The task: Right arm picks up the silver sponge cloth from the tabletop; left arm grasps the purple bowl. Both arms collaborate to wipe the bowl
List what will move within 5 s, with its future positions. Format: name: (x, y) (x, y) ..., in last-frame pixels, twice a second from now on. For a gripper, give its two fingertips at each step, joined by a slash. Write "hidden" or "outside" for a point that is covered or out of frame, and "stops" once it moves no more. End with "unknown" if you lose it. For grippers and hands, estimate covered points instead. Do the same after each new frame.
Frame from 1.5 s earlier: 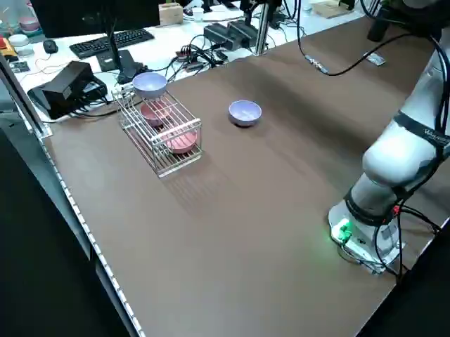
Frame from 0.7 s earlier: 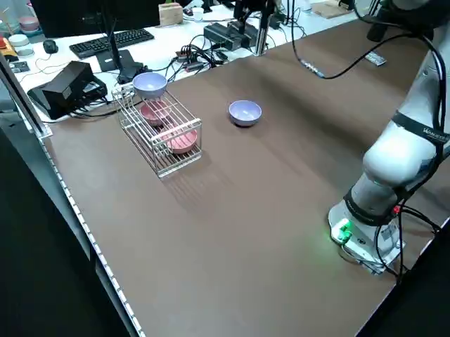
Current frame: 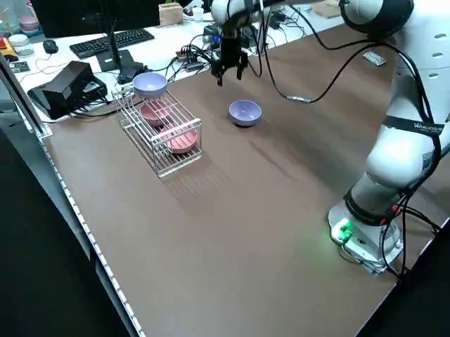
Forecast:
purple bowl: (245, 113) (244, 113) (244, 112) (249, 107) (275, 84) (295, 76) (312, 78) (329, 80) (332, 82) stops
silver sponge cloth: (375, 58) (375, 58) (376, 58) (376, 58) (377, 58) (372, 57) (364, 54) (355, 51) (345, 66) (336, 82) (333, 82)
left gripper: (220, 86)/(239, 79) (224, 96)/(238, 91) (228, 106)/(237, 102) (237, 110)/(241, 106) (262, 87)/(267, 84) (284, 78)/(288, 76) (302, 80)/(306, 78) (320, 82)/(323, 80) (323, 84)/(327, 81) stops
right gripper: (370, 41)/(379, 45) (370, 46)/(379, 50) (371, 51)/(380, 55) (372, 56)/(380, 60) (374, 56)/(379, 59) (370, 55)/(374, 57) (361, 52)/(365, 54) (353, 49)/(357, 51) (342, 64)/(347, 66) (333, 79)/(338, 81) (330, 79)/(335, 81)

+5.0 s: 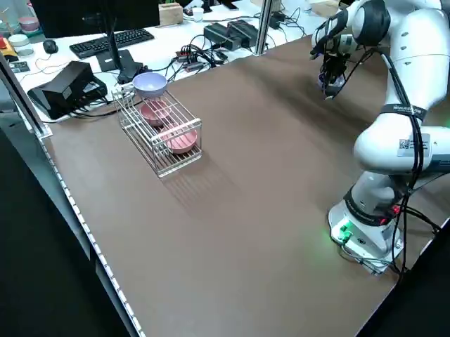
purple bowl: (331, 83) (332, 83) (332, 83) (332, 83) (326, 78) (316, 68) (298, 70) (268, 88) (239, 106) stops
silver sponge cloth: (333, 82) (334, 82) (336, 82) (342, 78) (351, 68) (360, 53) (366, 45) hidden hidden hidden hidden
left gripper: (323, 84)/(326, 82) (323, 85)/(327, 82) (324, 85)/(327, 83) (324, 85)/(327, 82) (317, 80)/(321, 77) (306, 71)/(310, 69) (287, 73)/(291, 70) (256, 91)/(260, 89) (225, 110)/(229, 107) (221, 98)/(231, 94) (217, 86)/(232, 81)
right gripper: (330, 79)/(335, 81) (332, 79)/(336, 81) (334, 79)/(338, 81) (339, 75)/(343, 77) (348, 65)/(352, 67) (359, 51)/(363, 53) (367, 45)/(371, 47) (371, 51)/(377, 54) (375, 57)/(382, 60) (375, 53)/(383, 57) (374, 49)/(383, 53)

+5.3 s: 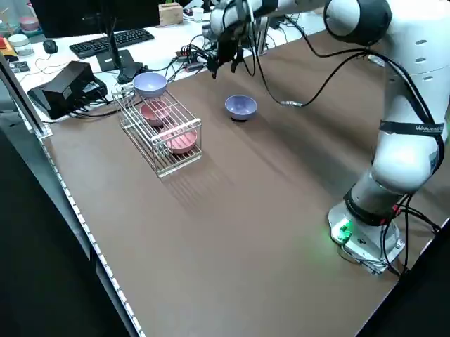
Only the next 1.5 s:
left gripper: (214, 79)/(233, 72) (225, 49)/(247, 43) (237, 29)/(259, 23) (248, 22)/(269, 18)
right gripper: (374, 46)/(384, 51) (372, 41)/(381, 45) (371, 38)/(379, 41) (371, 38)/(379, 41)

